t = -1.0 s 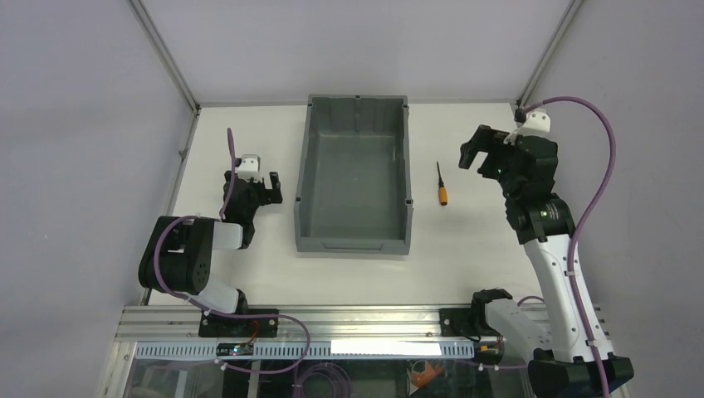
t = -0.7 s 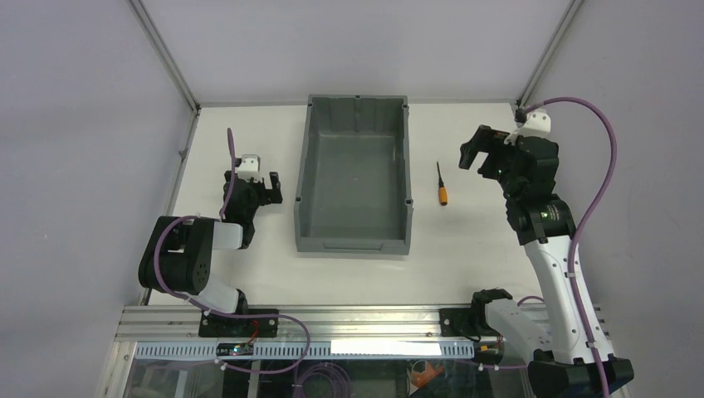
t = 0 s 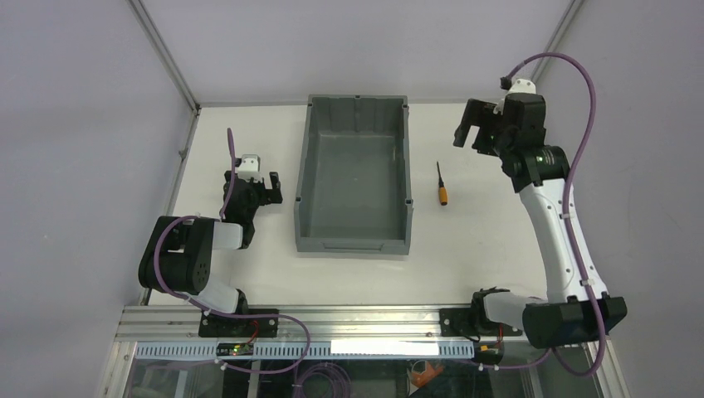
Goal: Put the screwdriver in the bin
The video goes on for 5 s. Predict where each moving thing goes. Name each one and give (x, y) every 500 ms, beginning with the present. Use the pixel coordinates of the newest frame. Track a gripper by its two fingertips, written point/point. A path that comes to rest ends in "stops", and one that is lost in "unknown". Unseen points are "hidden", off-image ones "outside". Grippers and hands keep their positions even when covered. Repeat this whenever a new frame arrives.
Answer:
orange-handled screwdriver: (441, 185) (441, 185) (441, 185) (441, 185) (441, 185) (445, 185) (449, 183) (454, 159) (443, 136) (410, 130) (369, 143)
right gripper: (458, 145)/(480, 152) (445, 152)/(469, 156) (435, 169)/(466, 175) (432, 188)/(459, 193) (435, 195)/(453, 198) (438, 197)/(449, 198) (442, 194)/(452, 195) (447, 171)/(458, 173) (437, 151)/(449, 153) (404, 147)/(416, 149) (363, 158)/(375, 160)

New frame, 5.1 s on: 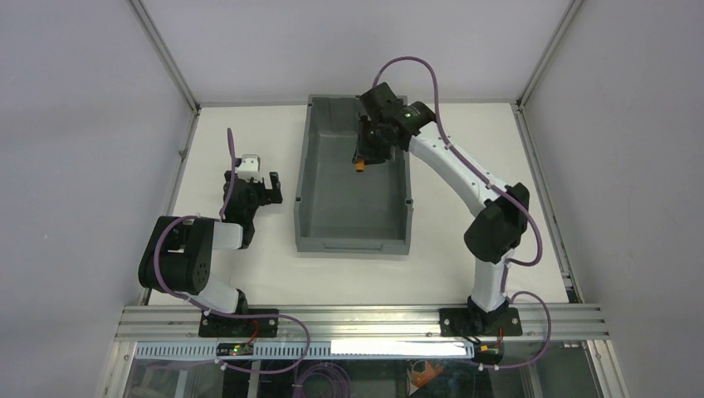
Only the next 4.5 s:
orange-handled screwdriver: (361, 146) (356, 168) (357, 179) stops
right gripper: (354, 161)/(366, 163) (350, 180)/(362, 182) (351, 189)/(363, 190) (351, 190)/(363, 191) (348, 191)/(367, 192) (340, 174)/(367, 177) (353, 132)/(384, 136) (420, 106)/(443, 113) (456, 136)/(477, 144) (450, 165)/(470, 172)

